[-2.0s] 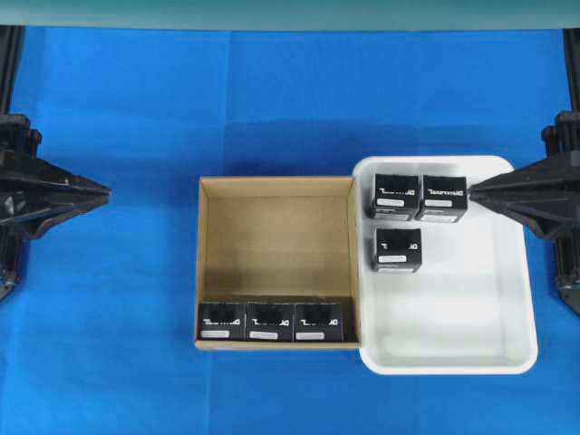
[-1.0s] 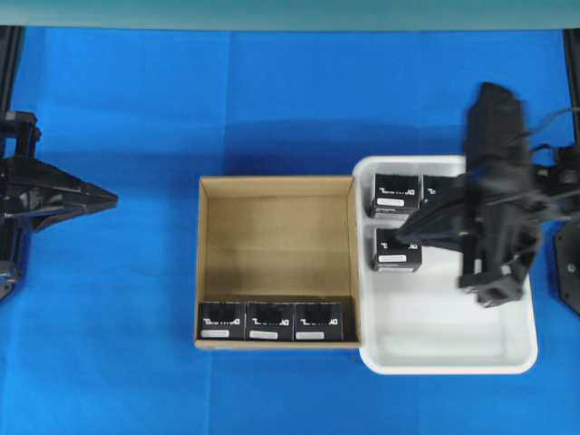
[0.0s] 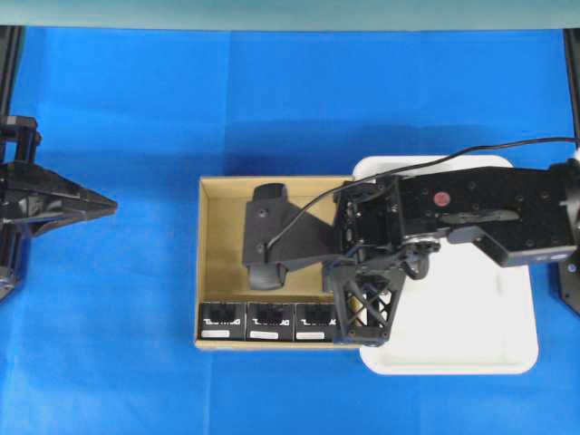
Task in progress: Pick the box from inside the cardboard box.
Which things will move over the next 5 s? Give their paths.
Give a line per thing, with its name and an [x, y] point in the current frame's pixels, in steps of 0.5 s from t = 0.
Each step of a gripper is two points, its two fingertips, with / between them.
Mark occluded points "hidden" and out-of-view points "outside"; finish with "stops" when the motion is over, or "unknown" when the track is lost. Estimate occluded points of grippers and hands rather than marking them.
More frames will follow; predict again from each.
small black box with white label: [319, 322] [319, 322] [319, 322] [319, 322] [319, 322] [319, 322] [320, 322] [320, 320] [320, 300] [324, 270] [325, 255]
robot's right gripper: [329, 287]/[329, 287] [322, 291]/[322, 291] [311, 324]/[306, 289] [311, 339]/[308, 276] [318, 343]/[314, 286] [310, 340]/[310, 284] [310, 335]/[311, 280] [314, 330]/[315, 275] [311, 305]/[315, 252] [320, 271]/[328, 221] [321, 254]/[331, 205]

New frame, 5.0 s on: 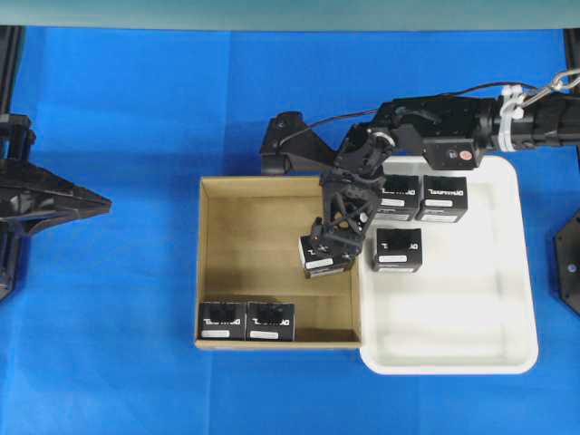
small black box with white label: [325, 255] [322, 251] [325, 246] [325, 246] [325, 246] [325, 246] [325, 246] [325, 246] [325, 246] [325, 246] [326, 220]
robot's right gripper: [321, 254]/[331, 205] [318, 249]/[330, 201] [315, 243]/[327, 193] [322, 251]/[319, 189] [335, 242]/[325, 173] [329, 237]/[320, 169] [326, 266]/[316, 205] [321, 268]/[310, 210] [323, 274]/[313, 218] [319, 266]/[314, 232] [307, 259]/[304, 222]

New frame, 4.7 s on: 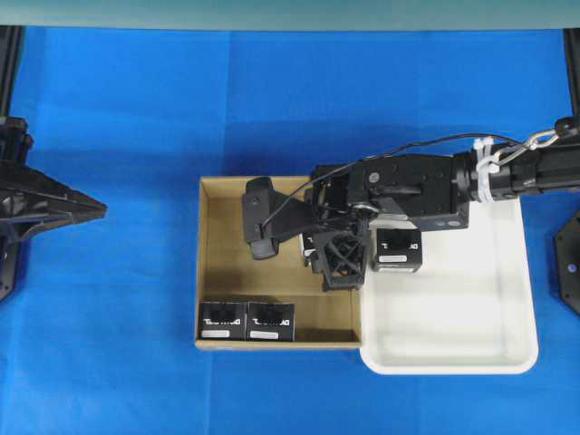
small black box with white label: [325, 246] [326, 205] [357, 176] [426, 175] [463, 220] [459, 246] [453, 250] stops
robot's right gripper: [319, 267]/[314, 233] [308, 236]/[308, 198] [338, 200]/[336, 154] [424, 205]/[423, 160] [459, 251]/[458, 212] [456, 267]/[455, 231] [443, 273]/[442, 238] [443, 284]/[441, 232] [451, 280]/[449, 222] [485, 251]/[486, 186] [496, 247]/[498, 182]

